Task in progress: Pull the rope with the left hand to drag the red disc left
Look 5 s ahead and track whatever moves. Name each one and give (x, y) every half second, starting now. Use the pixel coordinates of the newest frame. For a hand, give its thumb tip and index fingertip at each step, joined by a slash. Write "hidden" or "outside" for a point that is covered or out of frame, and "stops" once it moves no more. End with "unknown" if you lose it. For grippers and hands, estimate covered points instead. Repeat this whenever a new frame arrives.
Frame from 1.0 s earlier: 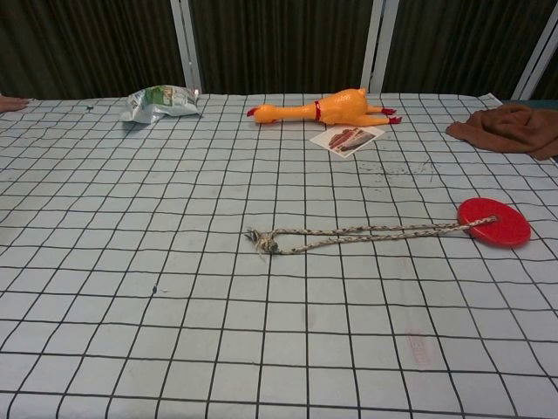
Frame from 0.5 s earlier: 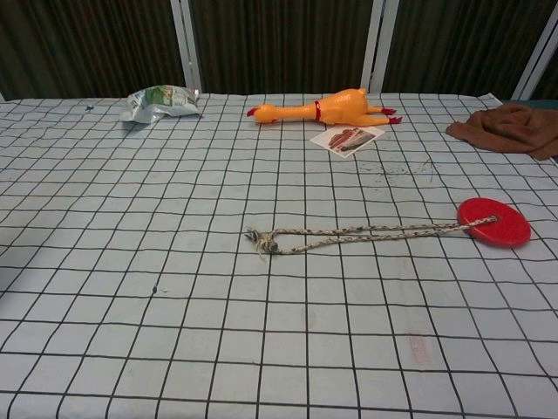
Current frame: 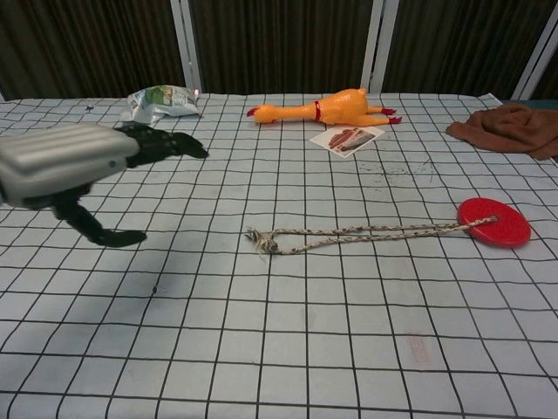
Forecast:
red disc: (493, 223) (493, 223) (493, 223) (493, 223) (493, 223) (493, 223) (492, 223) (486, 223) (396, 225) (147, 214) (67, 213)
knotted beige rope: (359, 235) (359, 235) (359, 235) (359, 235) (359, 235) (359, 235) (357, 232) (349, 225) (262, 199) (71, 198) (23, 206)
five-fingered robot hand: (145, 236)/(208, 156) (239, 260)/(305, 202) (249, 268)/(307, 219) (260, 265)/(305, 230) (264, 257)/(293, 240) (265, 251)/(282, 243) (263, 245)/(274, 244) (250, 228)/(255, 235) (159, 175)/(162, 191) outside outside

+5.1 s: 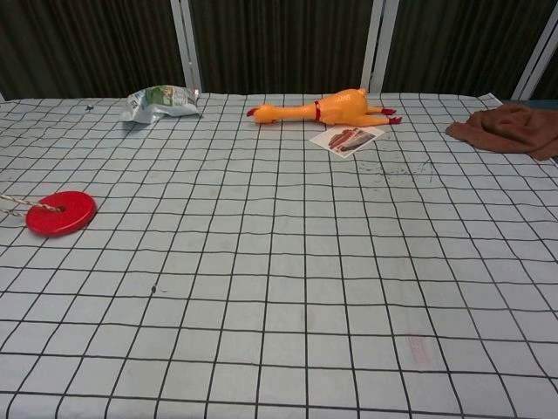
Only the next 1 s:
knotted beige rope: (21, 207) (18, 211) (38, 206)

